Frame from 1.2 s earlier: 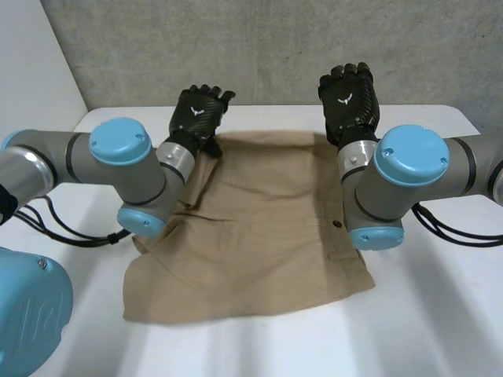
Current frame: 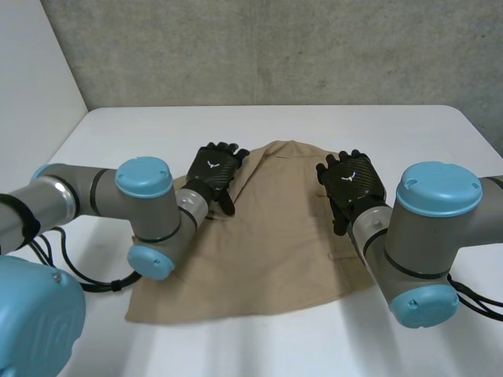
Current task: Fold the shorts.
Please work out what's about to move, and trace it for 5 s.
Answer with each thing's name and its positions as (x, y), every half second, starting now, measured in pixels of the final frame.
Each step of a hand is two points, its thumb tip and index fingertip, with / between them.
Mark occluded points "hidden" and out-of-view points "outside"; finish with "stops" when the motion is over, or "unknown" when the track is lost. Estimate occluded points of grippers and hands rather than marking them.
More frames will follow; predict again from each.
tan shorts: (249, 233) (246, 230) (245, 229) (245, 229) (245, 229) (245, 229) (245, 229) (245, 223) (245, 215) (245, 213) (251, 241)
left black-gloved robot hand: (231, 213)/(247, 152) (176, 157)/(186, 98) (167, 221)/(180, 163) (147, 299)/(159, 247) (142, 329)/(158, 276) (144, 348)/(162, 292) (154, 323)/(168, 274) (145, 287)/(154, 265) (139, 252)/(144, 234) (140, 253)/(146, 234) (141, 309)/(151, 284)
right black-gloved robot hand: (340, 232)/(320, 167) (340, 235)/(321, 168) (357, 279)/(330, 215) (356, 297)/(333, 255) (359, 281)/(341, 247) (365, 258)/(351, 228) (362, 272)/(349, 242) (362, 274)/(349, 243) (353, 299)/(333, 247) (343, 279)/(330, 247) (379, 289)/(362, 268)

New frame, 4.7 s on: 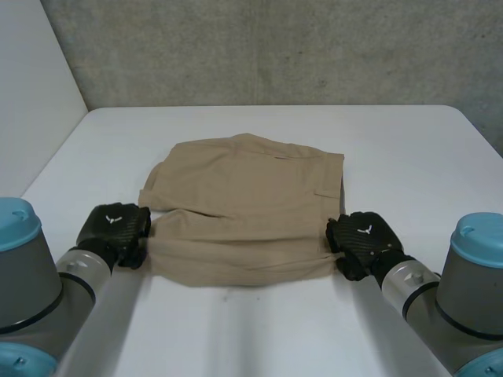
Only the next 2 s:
tan shorts: (244, 212) (255, 261) (263, 250) (262, 211) (263, 214)
left black-gloved robot hand: (141, 256)/(146, 236) (141, 344)/(155, 316) (155, 258)/(167, 229) (184, 169)/(194, 142) (193, 182)/(210, 130)
right black-gloved robot hand: (342, 266)/(332, 247) (404, 304)/(382, 281) (391, 262)/(376, 241) (362, 184)/(351, 155) (351, 187)/(335, 136)

